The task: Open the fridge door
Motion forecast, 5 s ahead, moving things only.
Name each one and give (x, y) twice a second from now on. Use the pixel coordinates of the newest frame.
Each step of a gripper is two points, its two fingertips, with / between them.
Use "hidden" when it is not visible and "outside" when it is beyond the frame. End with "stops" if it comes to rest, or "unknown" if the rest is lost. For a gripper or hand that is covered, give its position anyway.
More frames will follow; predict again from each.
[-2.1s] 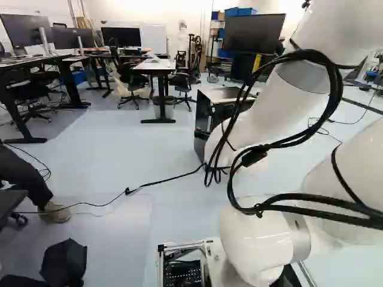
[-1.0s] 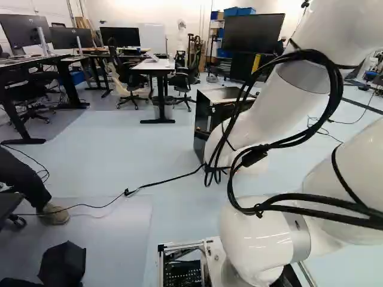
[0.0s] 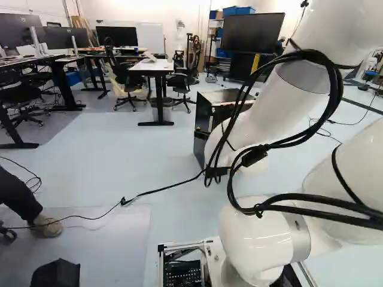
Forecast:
black mini fridge door: (233, 141) (234, 144) (235, 146) (237, 149) stops
black cable: (120, 203) (119, 208) (118, 214) (117, 219) stops
robot gripper: (230, 123)/(254, 123) (230, 123)/(254, 123) (230, 123)/(254, 123) (230, 123)/(254, 123) (230, 122)/(254, 122) (227, 119)/(251, 119) (224, 114)/(247, 114) (220, 112)/(243, 112) (216, 112)/(239, 112) (214, 114)/(236, 114) (212, 117)/(234, 117)

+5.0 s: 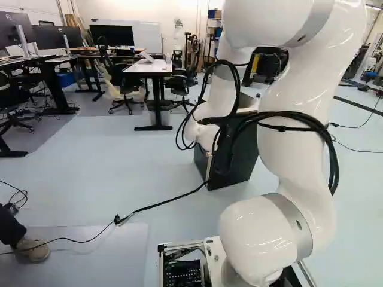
robot gripper: (212, 117)/(234, 117) (212, 119)/(233, 120) (213, 120)/(234, 121) (215, 121)/(235, 122) (217, 121)/(237, 123) (218, 120)/(238, 121) (223, 118)/(242, 120) (227, 118)/(247, 120) (229, 119)/(249, 121) (225, 121)/(246, 124) (222, 123)/(243, 125)

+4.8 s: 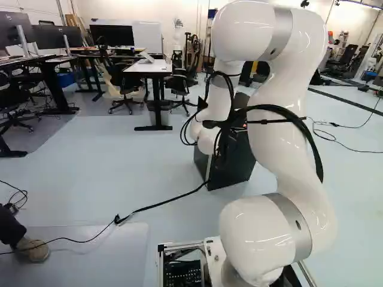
black mini fridge door: (237, 149) (237, 149) (237, 149) (237, 149) (237, 149) (237, 150) (238, 151) (239, 152) (242, 153) (249, 158) (257, 160)
robot gripper: (223, 123)/(244, 125) (220, 123)/(241, 125) (217, 123)/(237, 125) (214, 123)/(235, 125) (214, 122)/(235, 125) (216, 122)/(235, 124) (221, 123)/(240, 125) (225, 123)/(244, 126) (231, 125)/(250, 128) (244, 133)/(263, 136) (260, 141)/(279, 144)

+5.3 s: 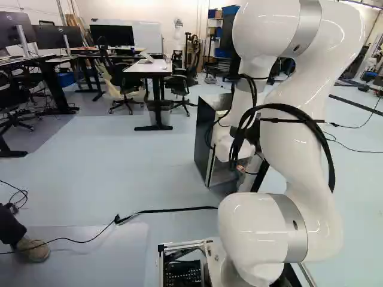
black mini fridge door: (262, 162) (265, 163) (268, 164) (273, 164) (278, 164) (283, 164) (286, 163) stops
black cable: (121, 221) (122, 221) (123, 221) (127, 221) (132, 221) (137, 222) (142, 222) (145, 221) stops
robot gripper: (269, 145)/(288, 148) (277, 147)/(296, 151) (284, 150)/(304, 154) (294, 152)/(314, 158) (306, 155)/(325, 162) (315, 156)/(334, 166) (325, 155)/(344, 164) (329, 153)/(349, 163) (326, 152)/(345, 161) (317, 150)/(336, 157) (306, 148)/(326, 155)

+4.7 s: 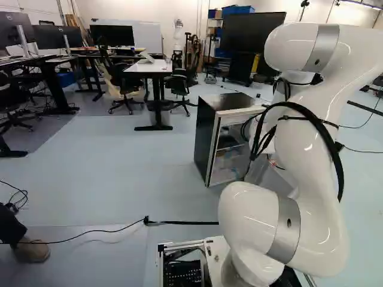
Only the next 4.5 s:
robot gripper: (312, 149)/(332, 156) (302, 148)/(322, 154) (291, 147)/(312, 152) (290, 146)/(311, 151) (284, 142)/(305, 147) (270, 136)/(292, 139) (253, 129)/(277, 130) (240, 124)/(264, 124) (232, 123)/(256, 123) (230, 123)/(254, 123)

